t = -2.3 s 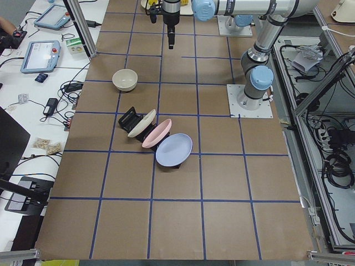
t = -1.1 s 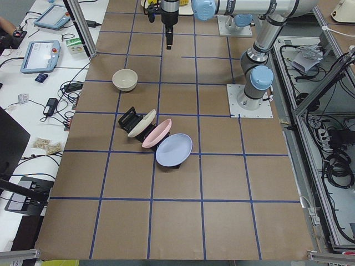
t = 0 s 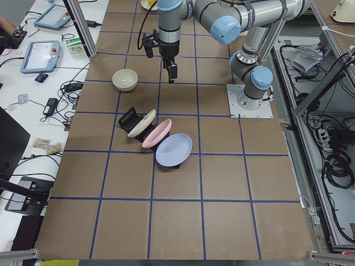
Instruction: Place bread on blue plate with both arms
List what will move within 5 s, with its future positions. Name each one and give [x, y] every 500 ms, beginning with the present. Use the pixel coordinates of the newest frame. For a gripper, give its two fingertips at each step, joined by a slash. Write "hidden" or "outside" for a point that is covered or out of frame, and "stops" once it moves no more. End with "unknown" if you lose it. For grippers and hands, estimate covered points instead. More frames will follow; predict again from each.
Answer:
blue plate: [174, 150] [174, 150] [174, 150] [174, 150] [174, 150] [174, 150] [174, 150] [175, 150] [179, 150] [184, 148] [189, 147]
robot's left gripper: [171, 83]/[166, 69] [180, 114]/[175, 98] [181, 145]/[178, 127] [178, 165]/[176, 146] [176, 172]/[174, 153] [176, 172]/[173, 154] [177, 171]/[174, 155] [177, 165]/[176, 161] [178, 167]/[178, 165] [177, 168]/[177, 168] [182, 168]/[182, 168]
robot's right gripper: outside outside outside outside outside outside outside outside outside [181, 1]/outside [182, 3]/outside

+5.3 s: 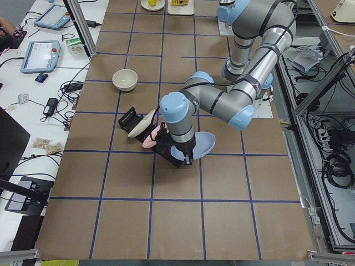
blue plate: [193, 146] [175, 106] [158, 68] [148, 55] [151, 50] [157, 52] [163, 54] stops
yellow ridged bread: [180, 2] [180, 2] [180, 2] [180, 2] [180, 0] hidden hidden hidden hidden [168, 23] [166, 30]
robot's left gripper: [191, 161]/[191, 161] [185, 122]/[185, 122] [157, 80]/[157, 80] [147, 66]/[147, 66] [151, 60]/[151, 60] [156, 62]/[156, 62] [159, 64]/[159, 64] [156, 65]/[157, 57] [145, 65]/[147, 53] [150, 64]/[150, 52] [163, 54]/[162, 43]
robot's right gripper: [181, 5]/outside [181, 6]/[179, 1] [180, 6]/[179, 3] [181, 5]/[180, 4] [181, 3]/[181, 2] [180, 1]/[180, 0] [179, 0]/outside outside [172, 5]/[172, 4] [167, 20]/[167, 19] [166, 38]/[166, 37]

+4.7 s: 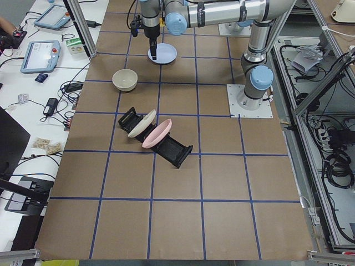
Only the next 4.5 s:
yellow ridged bread: [168, 23] [165, 34] [164, 44] [164, 48] [165, 51] stops
robot's left gripper: [154, 60]/[154, 49] [165, 53]/[165, 42] [170, 53]/[169, 41] stops
robot's right gripper: [167, 26]/[167, 25] [165, 42]/[166, 41] [165, 48]/[165, 47] [165, 50]/[165, 49] [165, 52]/[166, 47] [159, 47]/[162, 40] [158, 19]/[159, 12] outside outside outside

